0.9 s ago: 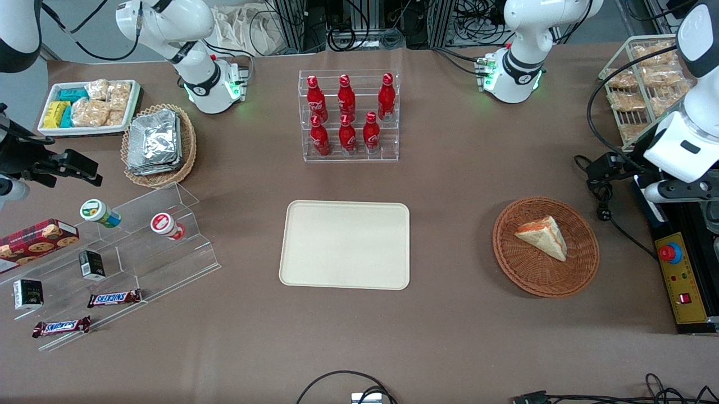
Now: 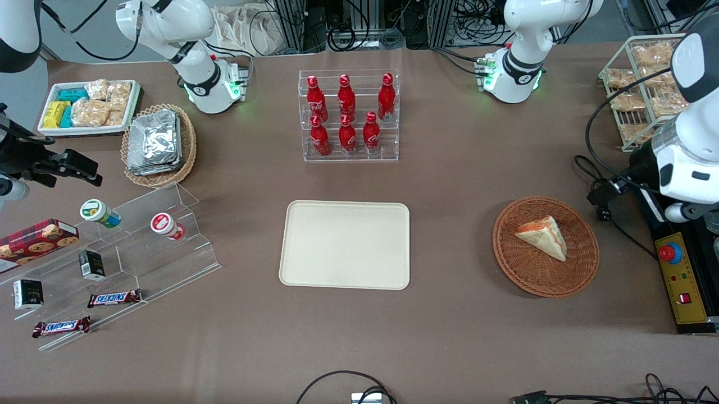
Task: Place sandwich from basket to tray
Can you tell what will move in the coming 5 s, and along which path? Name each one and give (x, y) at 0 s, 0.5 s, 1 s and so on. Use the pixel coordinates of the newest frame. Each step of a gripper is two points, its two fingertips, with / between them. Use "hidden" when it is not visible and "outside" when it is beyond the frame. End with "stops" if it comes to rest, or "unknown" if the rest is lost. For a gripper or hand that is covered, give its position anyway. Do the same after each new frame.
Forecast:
triangular sandwich: (544, 237) (544, 237) (544, 237) (544, 237) (544, 237) (545, 237) (551, 240) (570, 238) (579, 224) (531, 218) (466, 220)
gripper: (591, 200)/(625, 179) (578, 224)/(598, 195) (565, 230)/(580, 203) (552, 235)/(566, 210) (542, 244)/(554, 219) (541, 240)/(547, 226) (546, 237)/(550, 230) (573, 232)/(579, 229) (584, 203)/(592, 203) (544, 200)/(553, 200) (460, 193)/(468, 193)

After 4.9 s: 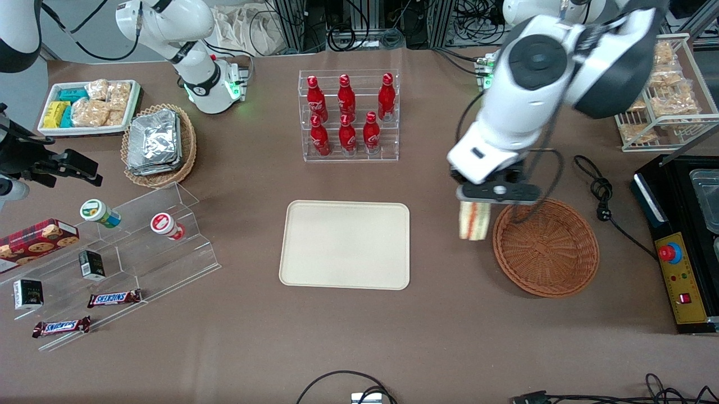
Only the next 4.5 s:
triangular sandwich: (474, 218) (425, 233) (394, 245) (393, 251) stops
gripper: (474, 192)/(482, 192) (411, 202)/(418, 203) (397, 228)/(403, 228) (391, 235)/(397, 236) (390, 242)/(395, 243) (379, 245)/(400, 246) (374, 246)/(405, 246) (409, 254)/(445, 253) (488, 240)/(530, 238) (555, 214)/(600, 213)

